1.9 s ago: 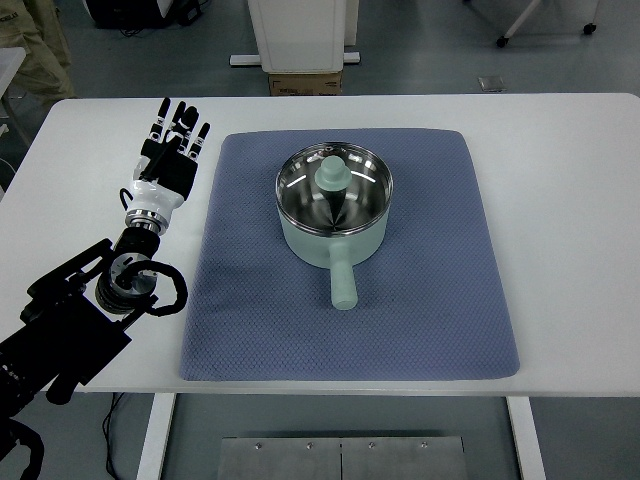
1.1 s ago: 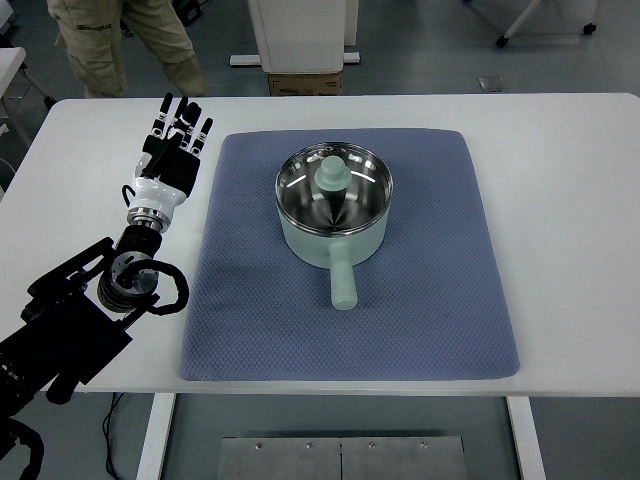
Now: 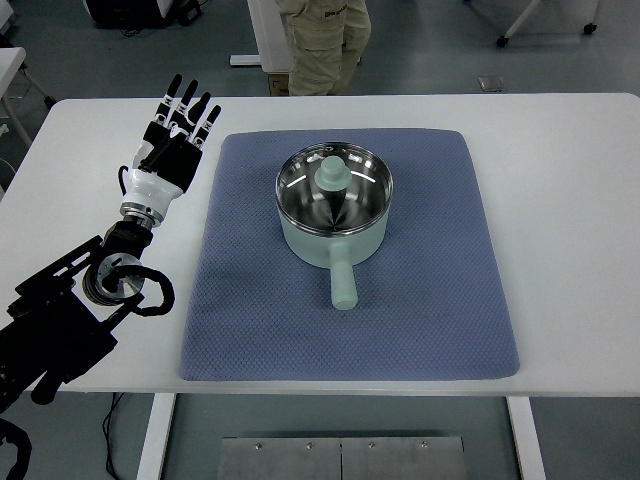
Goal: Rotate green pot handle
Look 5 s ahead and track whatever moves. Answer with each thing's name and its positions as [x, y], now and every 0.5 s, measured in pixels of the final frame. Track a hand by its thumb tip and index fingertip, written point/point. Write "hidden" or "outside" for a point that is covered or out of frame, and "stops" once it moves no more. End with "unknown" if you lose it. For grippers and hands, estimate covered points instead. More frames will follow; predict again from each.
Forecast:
black and white robot hand: [207, 95]/[179, 76] [175, 77]/[152, 35] [203, 50]/[180, 0] [215, 53]/[213, 0] [257, 104]/[281, 2] [296, 196]/[362, 60] [304, 227]/[389, 93] [303, 239]/[396, 114] [299, 258]/[400, 152] [290, 276]/[401, 198] [279, 281]/[392, 247]

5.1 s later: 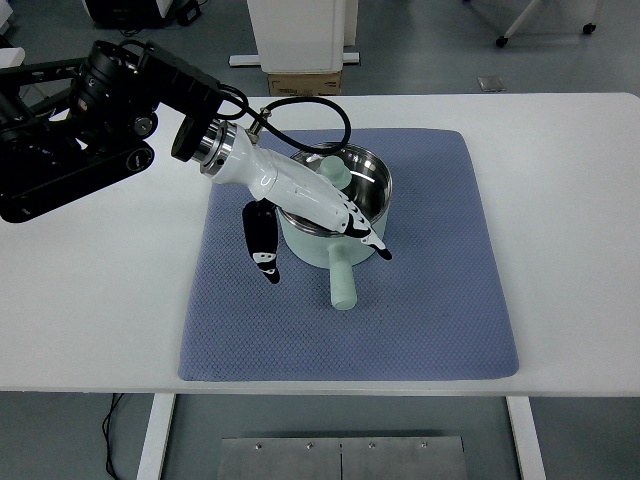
green pot with lid: [334, 208] [334, 208] [334, 208] [334, 208] [334, 208] [331, 208] [327, 208] [321, 207] [317, 205] stops
black and white robot hand: [276, 282]/[390, 258] [302, 289]/[419, 291] [290, 309]/[399, 336] [275, 307]/[378, 339] [260, 300]/[358, 335] [246, 300]/[341, 337] [222, 291]/[313, 331] [199, 279]/[287, 320] [183, 264]/[270, 304] [175, 264]/[260, 304] [168, 257]/[252, 298]

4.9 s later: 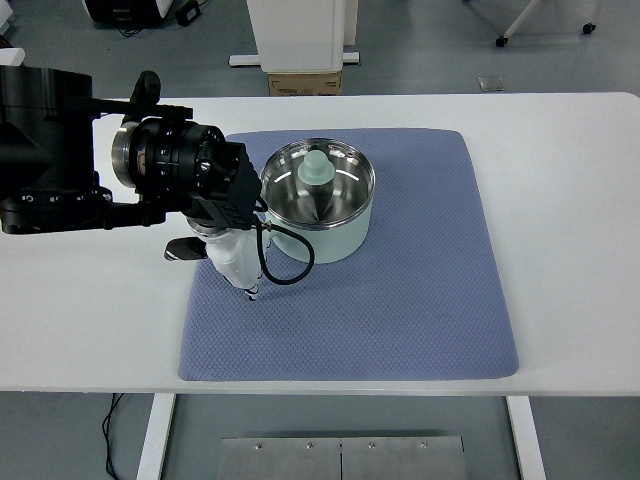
green pot with lid: [314, 203] [312, 201] [310, 200] [306, 199] [304, 197] [303, 195] stops
black and white robot hand: [168, 259]/[252, 300] [168, 251]/[252, 291] [155, 250]/[239, 291] [143, 246]/[227, 286] [137, 239]/[222, 278] [133, 231]/[217, 268] [127, 225]/[211, 262] [120, 218]/[204, 255] [122, 218]/[204, 256] [165, 236]/[248, 276] [232, 254]/[325, 290]

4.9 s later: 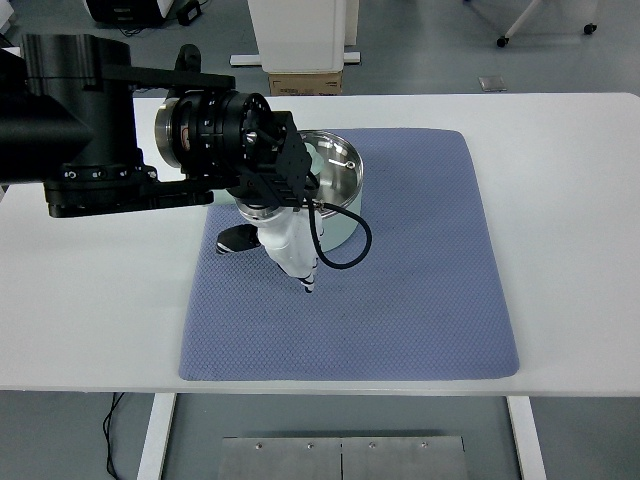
black and white robot hand: [219, 252]/[309, 291] [294, 266]/[406, 287] [362, 182]/[476, 132] [339, 66]/[431, 14] [286, 13]/[349, 0] [279, 18]/[325, 0] [297, 49]/[321, 0] [296, 49]/[285, 0] [271, 42]/[242, 0] [233, 28]/[189, 0] [206, 40]/[154, 2]

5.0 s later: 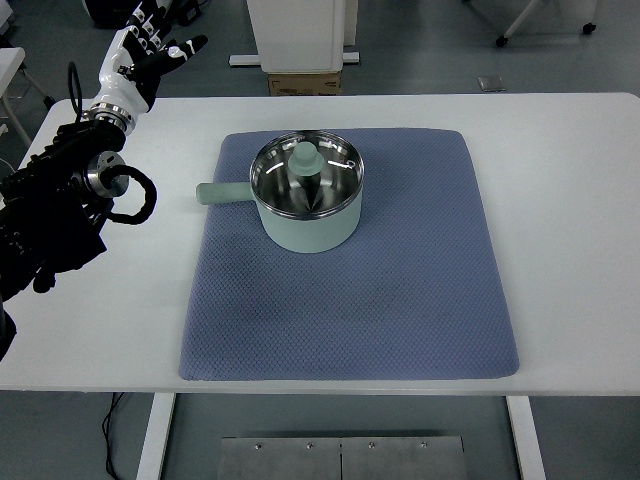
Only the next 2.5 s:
black and white robot hand: [206, 39]/[154, 0] [214, 68]/[164, 45] [214, 89]/[167, 71] [226, 103]/[181, 87] [245, 109]/[201, 95] [244, 112]/[201, 98]

